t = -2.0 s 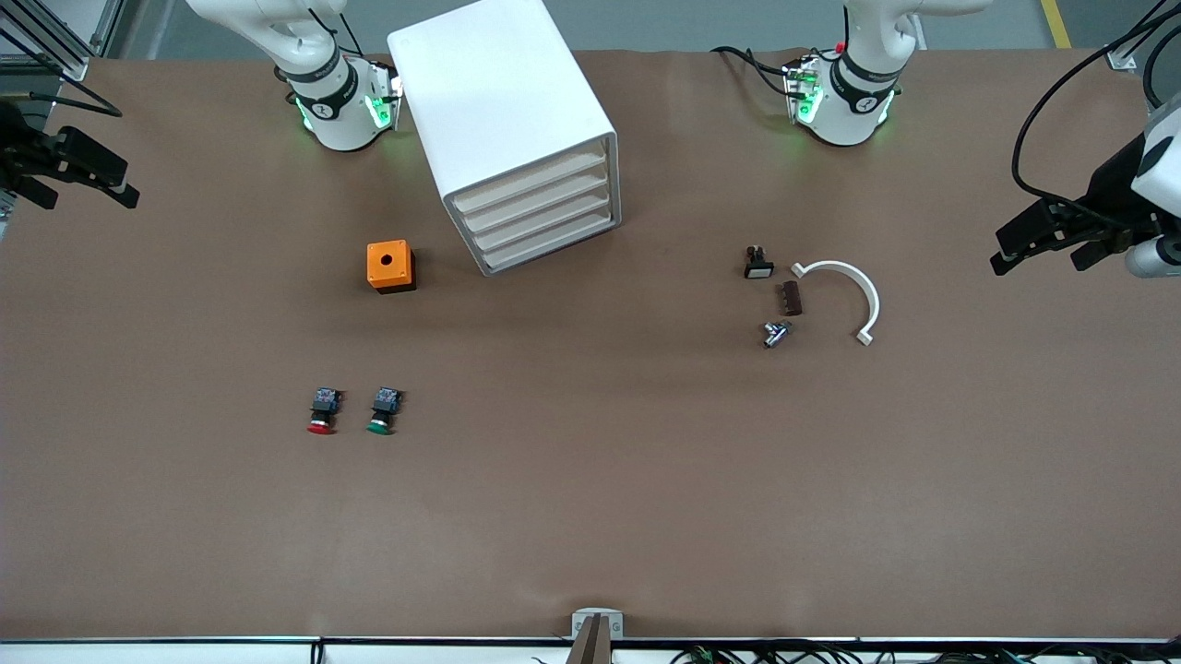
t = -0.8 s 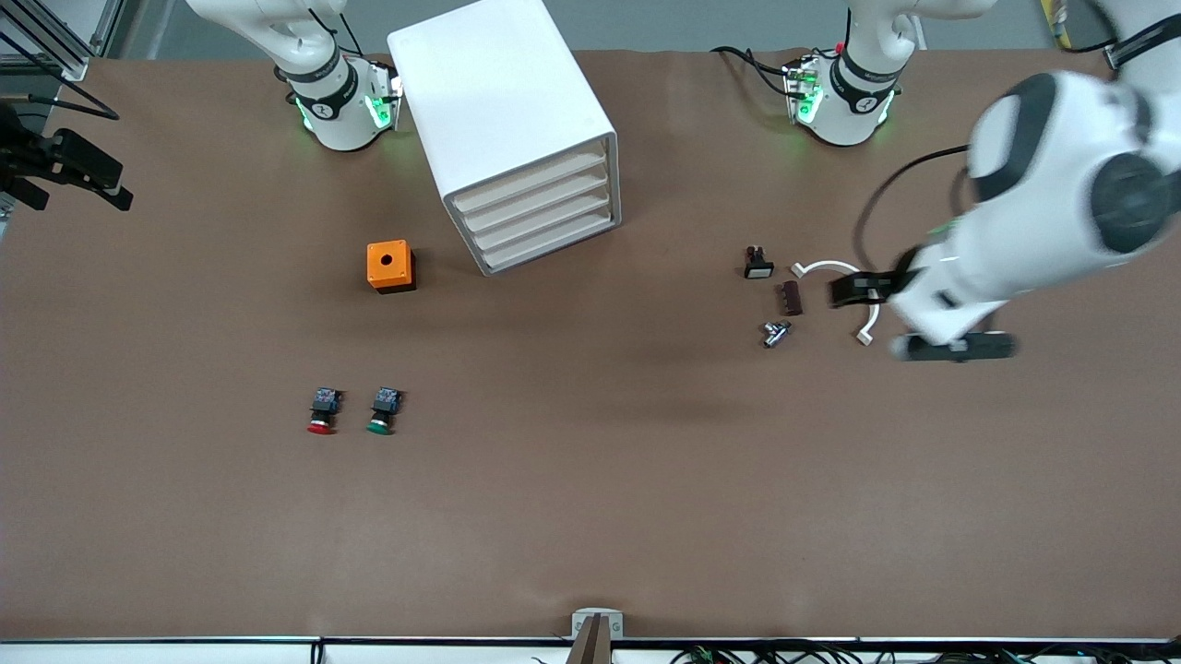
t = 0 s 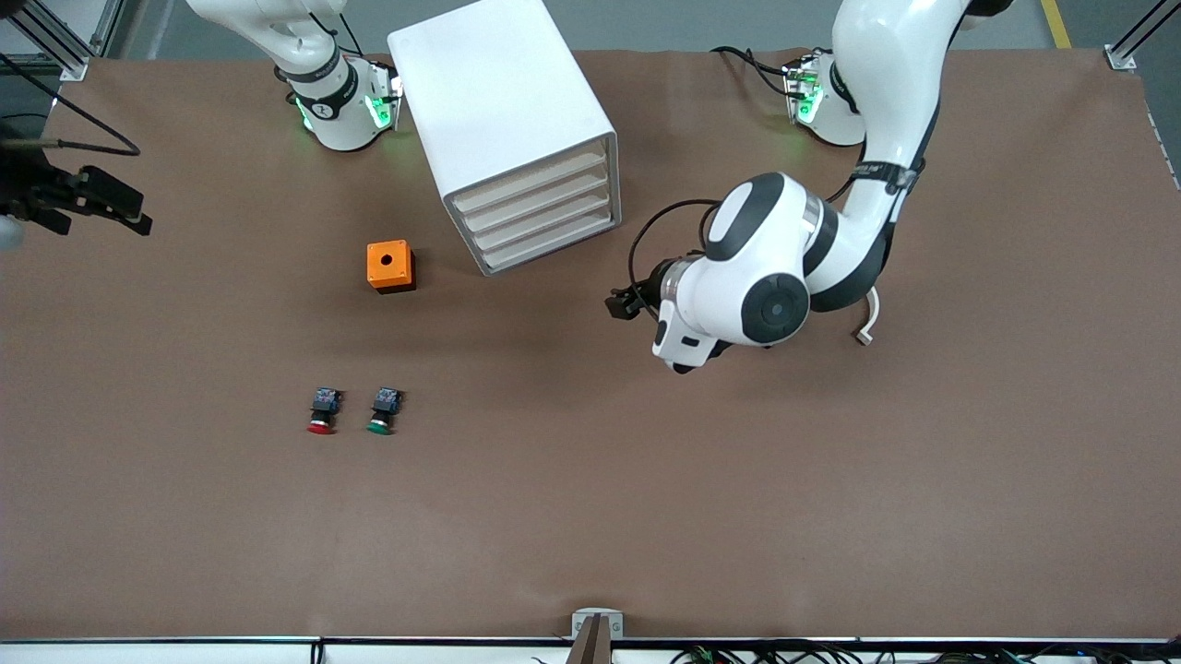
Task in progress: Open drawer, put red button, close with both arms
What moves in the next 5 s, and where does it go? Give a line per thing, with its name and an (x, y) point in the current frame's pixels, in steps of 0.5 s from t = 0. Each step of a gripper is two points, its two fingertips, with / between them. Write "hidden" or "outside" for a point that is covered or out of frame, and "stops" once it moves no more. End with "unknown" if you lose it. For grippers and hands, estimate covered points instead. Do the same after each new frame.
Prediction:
white cabinet drawer: (511, 153) (511, 153) (511, 153) (511, 153) (511, 153) (511, 153) (511, 153) (511, 153) (514, 159) (528, 184) (540, 206)
robot's left gripper: (616, 294)/(663, 266) (576, 293)/(608, 246) (579, 280)/(595, 231) (593, 246)/(599, 206) (588, 234)/(593, 203) (579, 207)/(581, 192) (580, 206)/(580, 192) (573, 194)/(573, 180) (568, 176)/(567, 171) (576, 189)/(575, 187) (601, 233)/(601, 230)
robot's right gripper: (72, 228)/(147, 229) (123, 278)/(190, 280) (147, 324)/(210, 327) (218, 364)/(274, 367) (258, 388)/(309, 392) (297, 395)/(345, 400) (304, 397)/(350, 402) (305, 396)/(352, 401) (308, 395)/(350, 400) (317, 396)/(344, 399) (320, 397)/(341, 399)

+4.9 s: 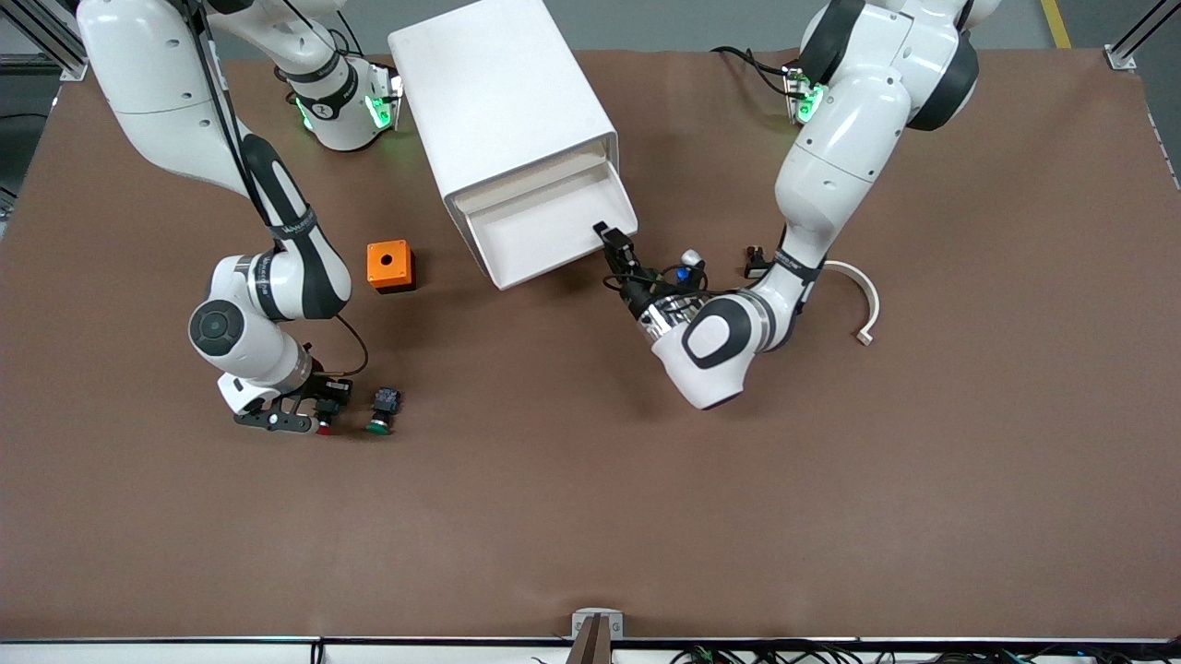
red push button: (327, 411) (316, 406) (313, 390) (319, 365) (361, 329) (399, 276) (467, 240) (522, 218) (550, 220) (570, 222) (577, 223)
robot's left gripper: (595, 224)/(595, 221) (610, 245)/(609, 242) (609, 254)/(611, 240) (616, 299)/(642, 258) (648, 346)/(683, 302) (680, 397)/(718, 358) (666, 406)/(708, 371) (673, 415)/(716, 381) stops
robot's right gripper: (321, 397)/(341, 399) (317, 392)/(338, 394) (303, 371)/(325, 376) (323, 340)/(346, 348) (369, 301)/(391, 313) (408, 246)/(430, 260) (484, 214)/(503, 230) (537, 201)/(553, 217) (559, 204)/(573, 220) (577, 207)/(591, 224) (585, 209)/(598, 226)

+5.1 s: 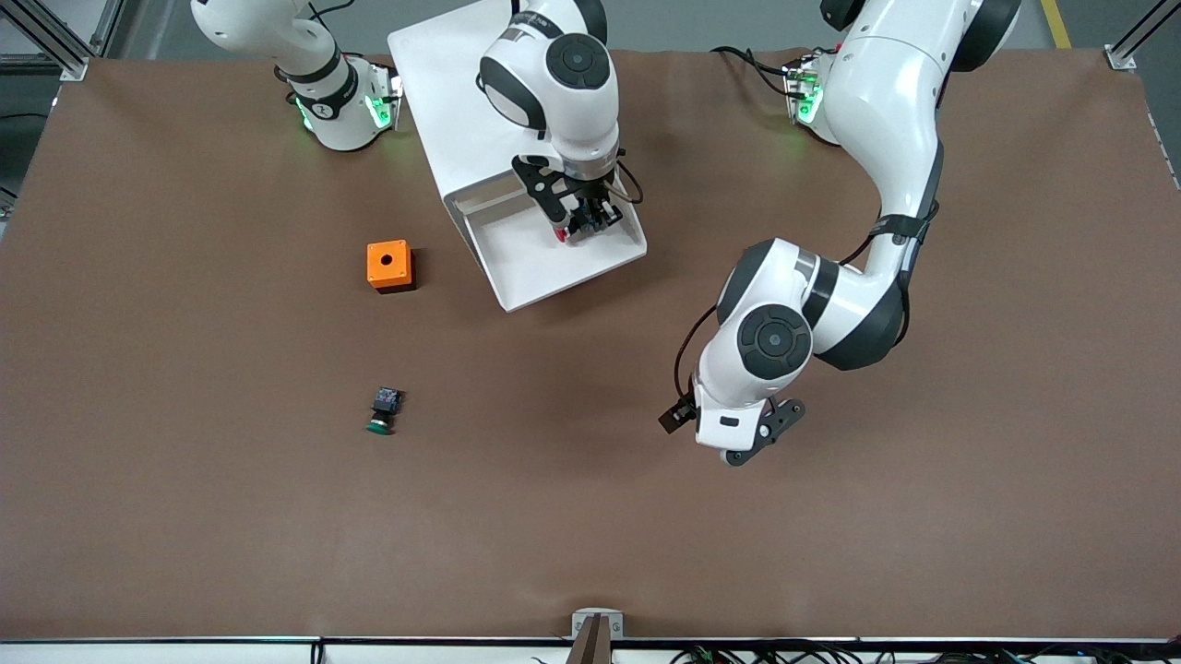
red push button: (578, 223) (578, 223) (578, 223) (578, 223) (578, 223) (578, 223) (578, 223) hidden hidden hidden (559, 186)
white cabinet drawer: (548, 223) (548, 223) (548, 223) (548, 223) (548, 223) (548, 223) (548, 223) (548, 223) (547, 222) (541, 214) (531, 192)
robot's left gripper: (676, 417)/(718, 384) (677, 418)/(720, 385) (677, 419)/(720, 385) (676, 418)/(719, 384) (656, 406)/(700, 375) (617, 378)/(664, 351) (577, 341)/(626, 320) (562, 323)/(611, 305) (554, 314)/(602, 297) (544, 297)/(592, 282) (525, 275)/(572, 259)
robot's right gripper: (586, 209)/(598, 226) (586, 209)/(598, 226) (578, 205)/(602, 234) (562, 215)/(596, 252) (499, 244)/(541, 280) (380, 257)/(434, 288) (275, 271)/(336, 292) (170, 278)/(235, 290) (112, 271)/(179, 274) (82, 267)/(151, 267) (82, 267)/(152, 267)

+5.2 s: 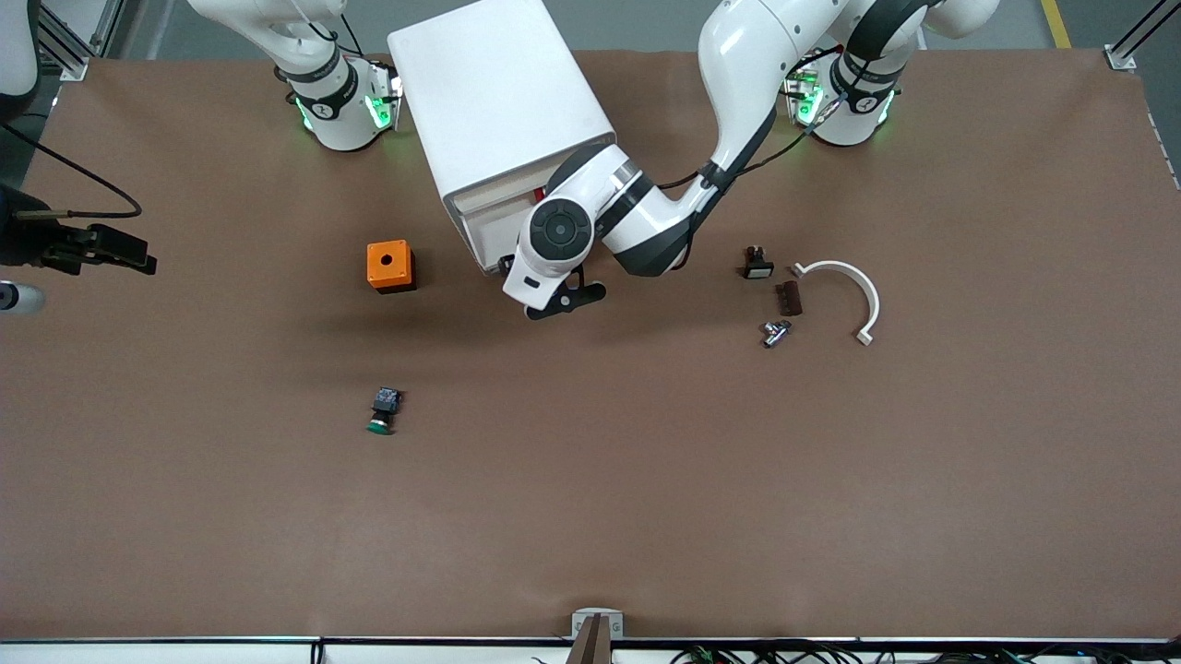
white cabinet drawer: (528, 184) (517, 164) (512, 155) stops
robot's left gripper: (518, 266)/(565, 250) (508, 246)/(554, 231) (501, 229)/(547, 213) (500, 238)/(546, 220) (550, 308)/(596, 280) (648, 347)/(694, 311) (815, 331)/(859, 290) (944, 311)/(1004, 289) (987, 275)/(1051, 266) (977, 277)/(1042, 272) (995, 280)/(1062, 274)
robot's right gripper: (82, 267)/(152, 267) (65, 267)/(137, 267) (62, 266)/(134, 266) (58, 248)/(130, 248) (48, 239)/(122, 240) (34, 227)/(110, 227) (42, 220)/(117, 220) stops

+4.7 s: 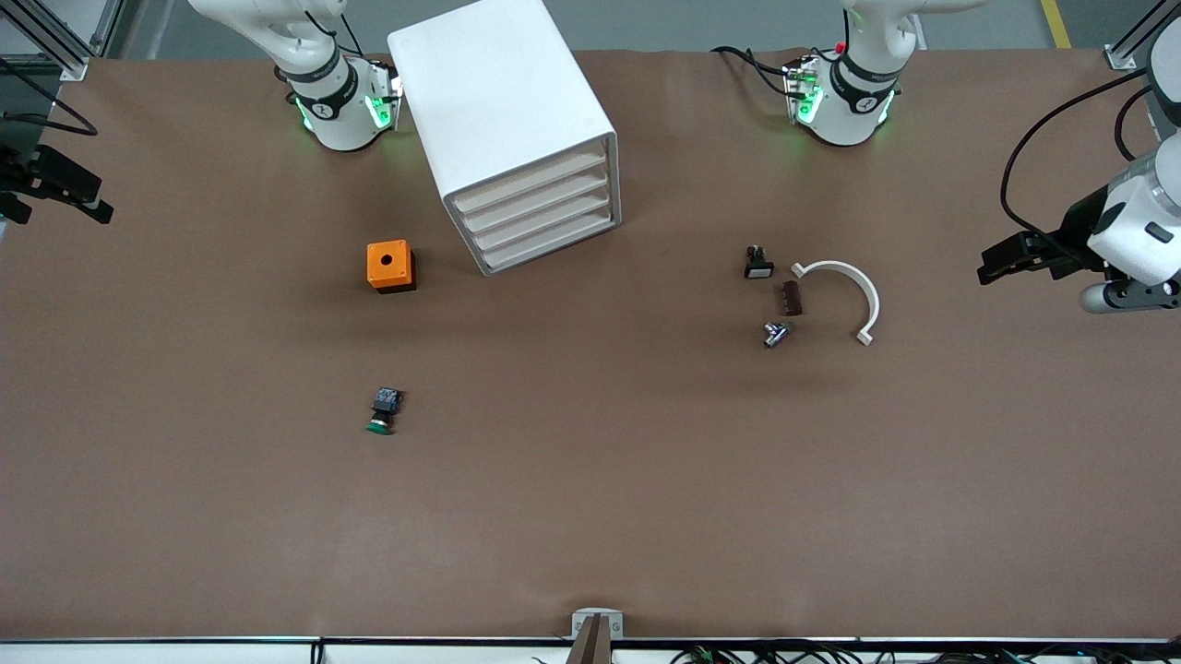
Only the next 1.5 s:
robot's left gripper: (983, 278)/(1049, 272) (1018, 281)/(1088, 275) (1033, 274)/(1106, 268) (1040, 270)/(1115, 264)

